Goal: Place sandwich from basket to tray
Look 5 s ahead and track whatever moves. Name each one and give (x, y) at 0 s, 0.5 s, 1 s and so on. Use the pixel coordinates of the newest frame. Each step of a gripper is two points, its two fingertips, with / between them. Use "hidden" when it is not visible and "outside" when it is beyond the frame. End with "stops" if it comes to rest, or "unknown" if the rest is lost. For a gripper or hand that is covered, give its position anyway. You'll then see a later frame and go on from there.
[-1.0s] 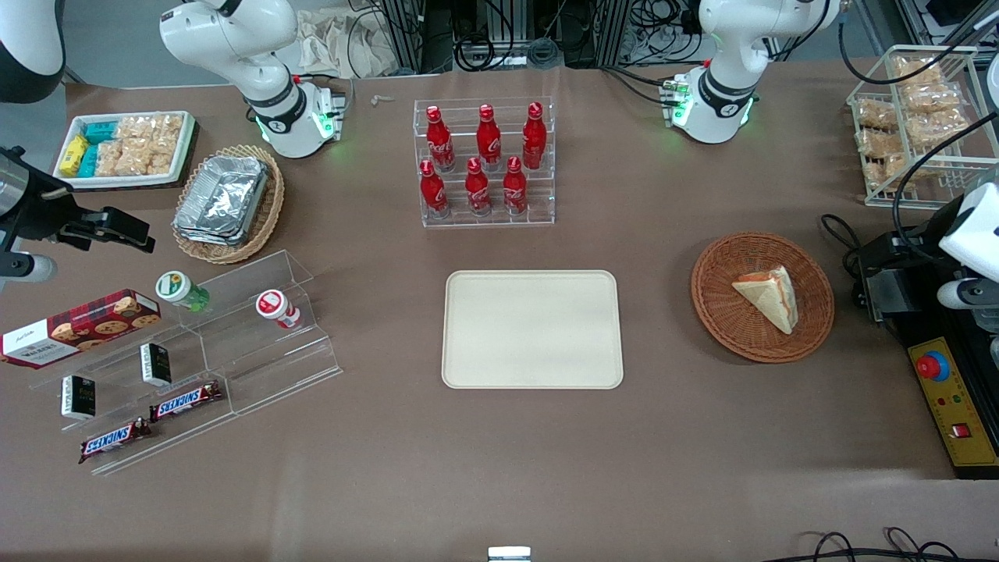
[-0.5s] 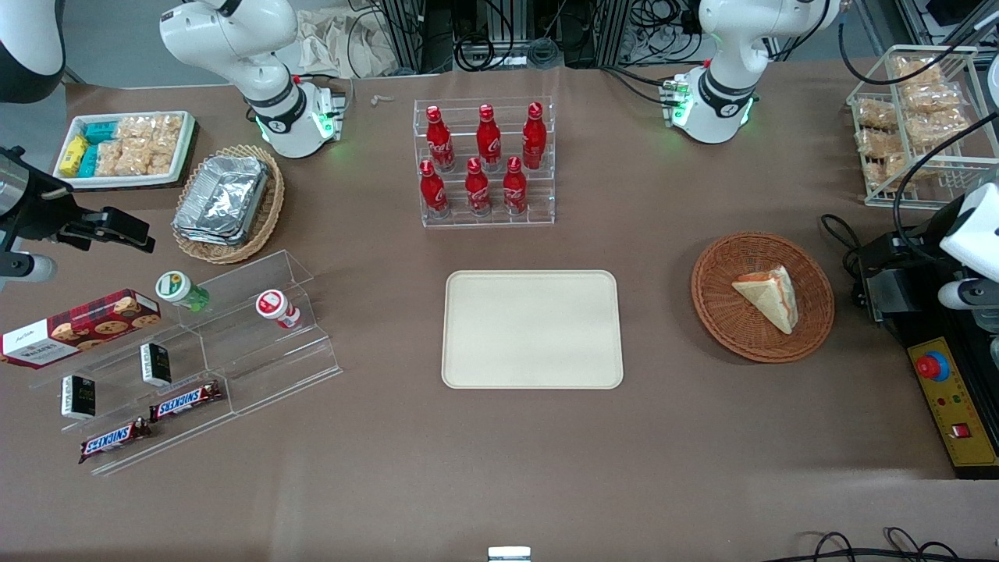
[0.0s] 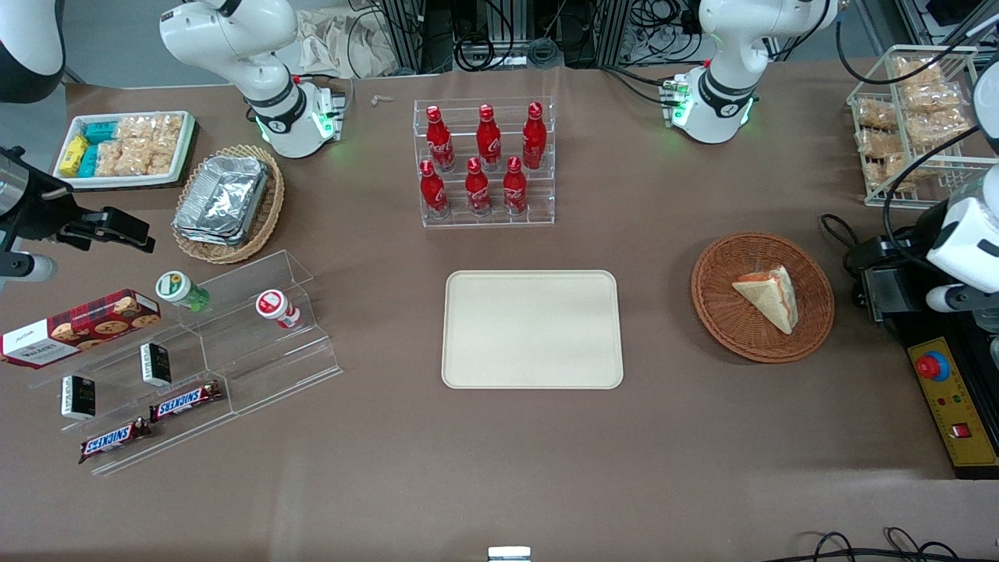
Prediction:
triangular sandwich: (770, 297) (770, 297) (770, 297) (770, 297) (770, 297) (770, 297) (771, 297) (777, 298) (772, 299) (718, 302) (642, 305)
gripper: (857, 268)/(921, 259) (828, 264)/(882, 253) (792, 270)/(837, 255) (778, 280)/(818, 262) (767, 288)/(804, 267) (761, 291)/(795, 269) (766, 288)/(781, 277) (779, 287)/(785, 282) (776, 283)/(783, 279) (715, 281)/(724, 278) (636, 279)/(644, 278)

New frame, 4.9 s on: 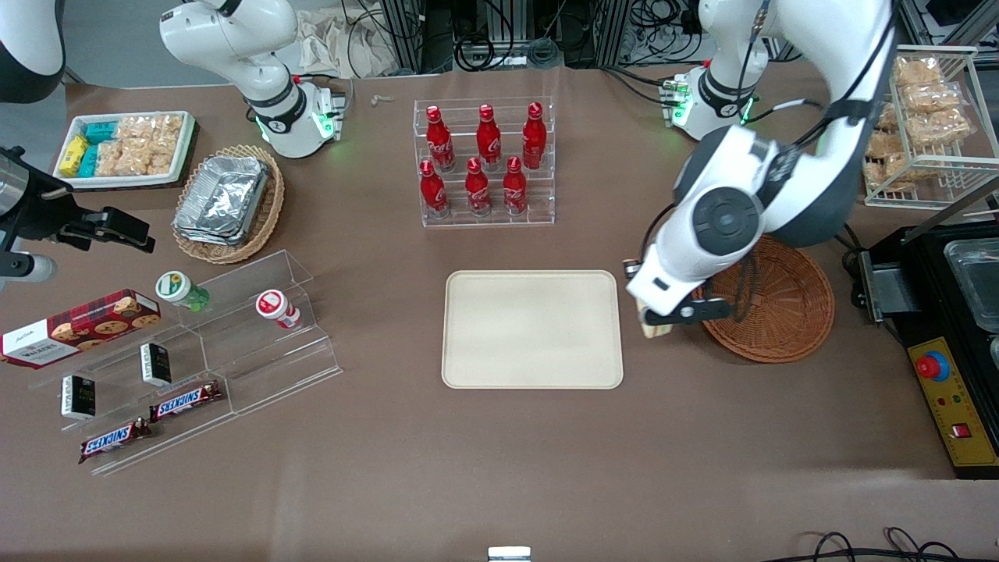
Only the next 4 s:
triangular sandwich: (652, 303) (604, 315) (590, 326) stops
gripper: (651, 277)/(659, 276) (604, 291)/(611, 290) (592, 306)/(599, 305) (591, 315)/(616, 313) (621, 318)/(668, 309) (711, 294)/(766, 283) (796, 280)/(856, 271) (829, 274)/(892, 268) (831, 274)/(895, 268)

